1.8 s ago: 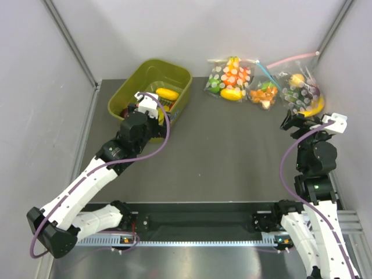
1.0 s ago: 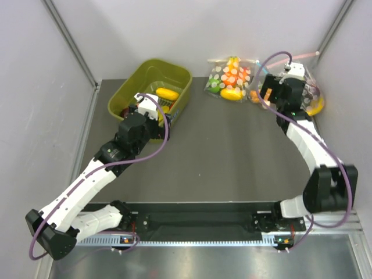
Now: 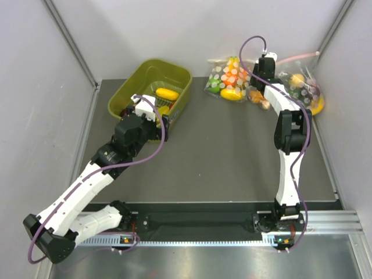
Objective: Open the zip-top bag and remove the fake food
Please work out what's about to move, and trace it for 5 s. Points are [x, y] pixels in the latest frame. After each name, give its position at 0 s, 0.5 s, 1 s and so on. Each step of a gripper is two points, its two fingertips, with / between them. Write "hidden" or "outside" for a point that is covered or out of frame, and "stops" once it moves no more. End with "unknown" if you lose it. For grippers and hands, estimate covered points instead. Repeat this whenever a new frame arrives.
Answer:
clear blue-zip bag of fake food: [261, 92] [258, 101] [242, 117] [234, 134] [231, 140] [232, 145] [223, 157] [210, 161] [208, 165] [209, 167] [220, 152]
robot's left gripper: [146, 117]/[168, 123] [146, 117]/[169, 123] [175, 124]/[194, 126] [202, 123]/[219, 124] [210, 123]/[226, 124] [224, 127]/[224, 127] [222, 144]/[222, 144] [209, 147]/[209, 147] [209, 154]/[209, 154] [208, 149]/[208, 149] [201, 135]/[209, 149]
robot's right gripper: [252, 81]/[258, 82] [255, 95]/[255, 95] [246, 105]/[247, 105] [231, 133]/[231, 133] [231, 133]/[231, 133] [224, 139]/[239, 137] [237, 125]/[258, 120] [229, 149]/[235, 137] [219, 155]/[219, 146] [213, 157]/[213, 156] [215, 133]/[215, 133]

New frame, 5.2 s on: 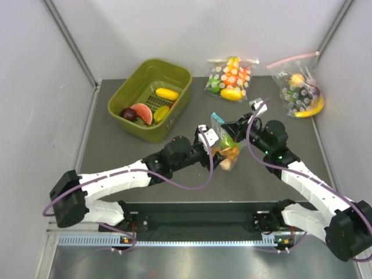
clear blue-zip bag of fake food: [226, 143] [232, 142] [233, 137] [233, 137] [234, 138] [223, 132] [207, 122] [206, 123] [208, 126] [209, 128] [209, 140]
robot's left gripper: [215, 140]/[226, 156] [210, 139]/[227, 150] [219, 139]/[238, 151] [226, 136]/[245, 147] [241, 147]/[241, 147] [221, 141]/[221, 141] [210, 127]/[210, 127] [210, 125]/[210, 125] [212, 128]/[212, 128] [214, 130]/[214, 130] [201, 129]/[211, 133]
robot's right gripper: [222, 124]/[222, 124] [231, 127]/[231, 127] [236, 128]/[236, 128] [235, 128]/[235, 128] [237, 127]/[237, 127] [239, 121]/[256, 123] [232, 142]/[247, 137] [218, 150]/[228, 143] [217, 148]/[226, 140] [218, 144]/[222, 140] [219, 142]/[219, 142]

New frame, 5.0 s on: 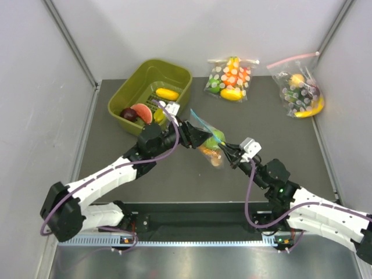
clear blue-zip bag of fake food: [209, 140] [201, 172] [199, 175] [199, 175] [199, 175] [204, 175] [204, 177] [204, 178] [203, 178] [206, 178] [211, 179]
robot's left gripper: [203, 130]/[212, 133] [203, 135]/[209, 150] [208, 157]/[209, 171] [209, 169]/[209, 169] [208, 165]/[208, 165] [210, 164]/[210, 170] [213, 155]/[215, 169] [215, 162]/[216, 164] [215, 167]/[215, 167] stops
robot's right gripper: [219, 142]/[220, 142] [209, 162]/[209, 162] [211, 167]/[211, 167] [210, 174]/[214, 159] [209, 176]/[214, 159] [211, 166]/[211, 166] [209, 168]/[209, 168] [210, 168]/[210, 168] [210, 170]/[211, 166] [214, 166]/[215, 166] [215, 166]/[217, 163]

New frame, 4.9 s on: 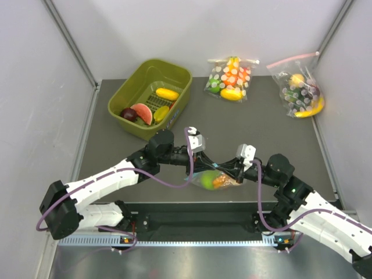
clear blue-zip bag of fake food: [213, 178] [205, 180] [205, 180] [205, 180] [205, 180] [204, 181] [207, 179] [210, 179] [212, 180] [212, 180] [209, 178]
robot's left gripper: [215, 167]/[215, 167] [214, 172]/[214, 172] [210, 161]/[212, 172] [210, 160]/[212, 171] [211, 164]/[213, 173] [212, 165]/[213, 172] [212, 168]/[212, 170] [210, 169]/[210, 171] stops
robot's right gripper: [216, 165]/[216, 165] [211, 171]/[213, 166] [212, 169]/[212, 169] [211, 170]/[211, 170] [211, 170]/[211, 170] [211, 171]/[211, 171] [212, 169]/[212, 169] [213, 169]/[214, 164] [209, 171]/[210, 165] [209, 168]/[209, 168] [215, 160]/[215, 160]

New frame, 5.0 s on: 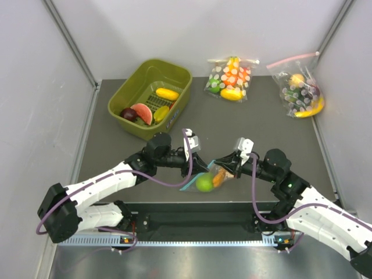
clear blue-zip bag of fake food: [209, 178] [210, 177] [212, 178] [211, 178] [211, 178] [211, 177] [219, 170] [226, 161] [235, 160] [241, 158] [243, 153]
robot's left gripper: [209, 169]/[209, 170] [207, 171]/[207, 172] [204, 175]/[205, 176] [205, 174]/[205, 175] [205, 174]/[205, 176] [205, 173]/[205, 174] [205, 171]/[206, 172] [205, 170]/[205, 171] [214, 172]/[215, 173] [219, 163]/[220, 164] [223, 165]/[224, 166]
robot's right gripper: [215, 160]/[215, 160] [219, 153]/[219, 153] [224, 138]/[224, 138] [214, 157]/[226, 138] [207, 166]/[216, 148] [212, 157]/[212, 157] [223, 144]/[223, 144] [232, 130]/[232, 130] [238, 126]/[255, 120] [239, 142]/[255, 141] [235, 149]/[250, 149]

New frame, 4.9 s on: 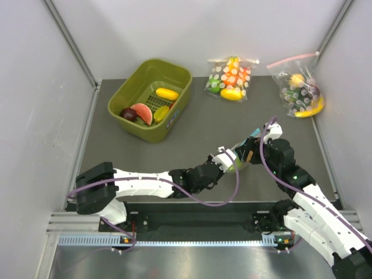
clear blue-zip bag of fake food: [243, 153] [243, 153] [243, 153] [244, 152] [244, 153] [241, 152] [240, 153] [239, 153] [233, 150] [230, 149] [229, 148]
robot's left gripper: [221, 164]/[222, 165] [222, 163]/[223, 164] [222, 163]/[223, 164] [222, 163]/[224, 164] [222, 164]/[223, 165] [220, 157]/[232, 167] [223, 145]/[237, 155] [229, 149]/[238, 156] [225, 145]/[225, 145] [209, 145]/[209, 145] [215, 130]/[223, 135]
robot's right gripper: [236, 148]/[251, 148] [236, 148]/[250, 148] [237, 150]/[251, 149] [238, 150]/[252, 150] [240, 153]/[248, 153] [243, 152]/[243, 152] [242, 153]/[242, 153] [243, 153]/[243, 153] [245, 153]/[245, 153] [246, 151]/[246, 151] [242, 148]/[242, 148]

